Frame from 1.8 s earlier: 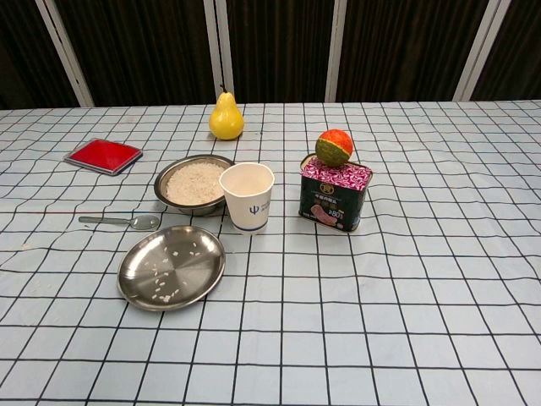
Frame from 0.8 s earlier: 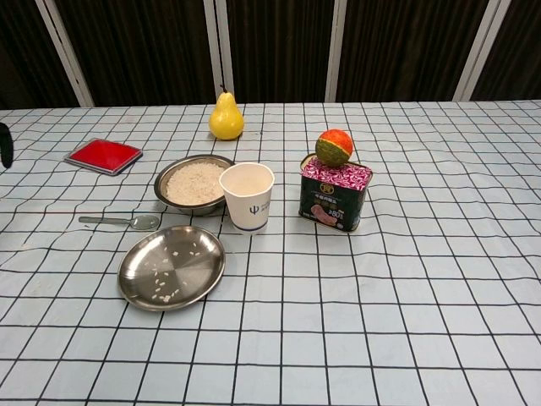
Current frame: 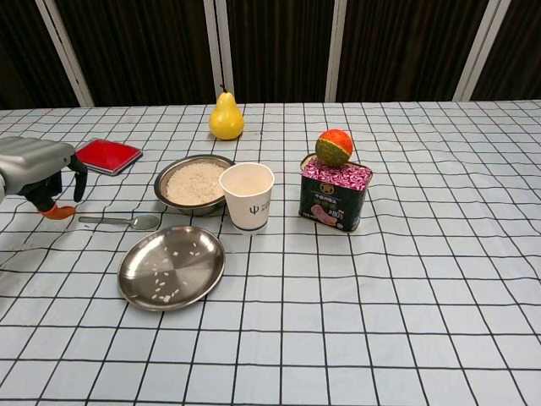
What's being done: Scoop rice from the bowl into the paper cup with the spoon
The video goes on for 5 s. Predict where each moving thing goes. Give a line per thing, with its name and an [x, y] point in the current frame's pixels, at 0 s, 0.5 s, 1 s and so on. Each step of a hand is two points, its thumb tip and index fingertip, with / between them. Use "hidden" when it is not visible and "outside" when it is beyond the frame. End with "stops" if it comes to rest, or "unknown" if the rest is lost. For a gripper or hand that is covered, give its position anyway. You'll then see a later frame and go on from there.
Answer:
translucent grey spoon: [123, 222] [123, 222] [123, 222] [123, 221] [121, 219] [113, 202] [106, 167] [141, 152] [162, 143] [170, 144] [180, 156]
grey robot hand: [73, 211]/[77, 200] [79, 222]/[84, 211] [85, 224]/[89, 214] [88, 225]/[91, 216] [88, 222]/[90, 213] [80, 202]/[83, 193] [73, 165]/[76, 156] [109, 140]/[114, 133] [135, 120]/[142, 115] [151, 115]/[158, 111] [166, 128]/[173, 123]

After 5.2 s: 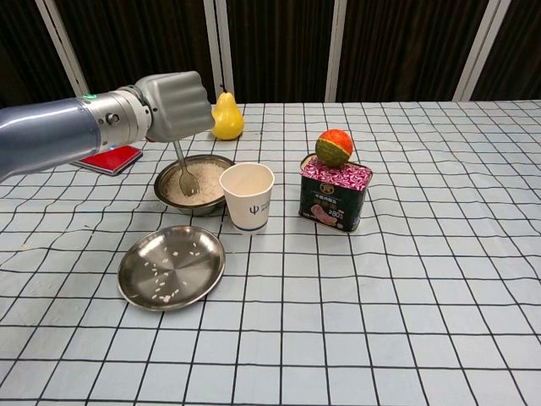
translucent grey spoon: [182, 162] [183, 184] [173, 185] [176, 182] [172, 170] [154, 167] [167, 151] [200, 133] [234, 148] [231, 157] [230, 152]
grey robot hand: [170, 135]/[177, 130] [163, 162]/[170, 157] [149, 167]/[155, 162] [144, 166]/[149, 160] [139, 160]/[144, 153] [120, 157]/[125, 151] [134, 143]/[139, 135] [167, 122]/[172, 115] [200, 131]/[206, 125] [201, 136]/[208, 129] [207, 121]/[214, 116]

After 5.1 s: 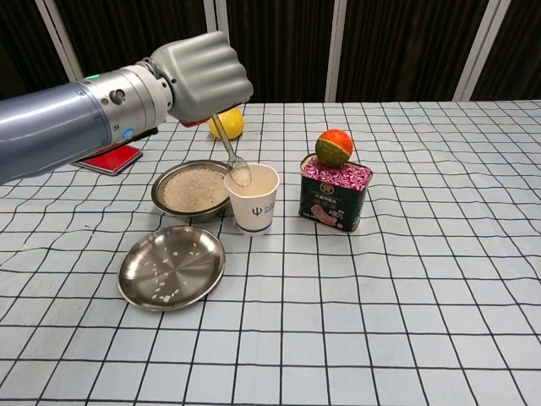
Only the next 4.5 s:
translucent grey spoon: [230, 151] [243, 152] [245, 145] [243, 144] [240, 126] [175, 150] [133, 207] [141, 240] [157, 252] [158, 257]
grey robot hand: [208, 118]/[216, 113] [233, 115]/[242, 112] [238, 107]/[246, 104] [235, 106]/[243, 103] [218, 92]/[226, 88] [143, 136]/[148, 129] [99, 199]/[105, 192] [106, 237]/[111, 228] [113, 250]/[120, 230] [104, 246]/[116, 210]

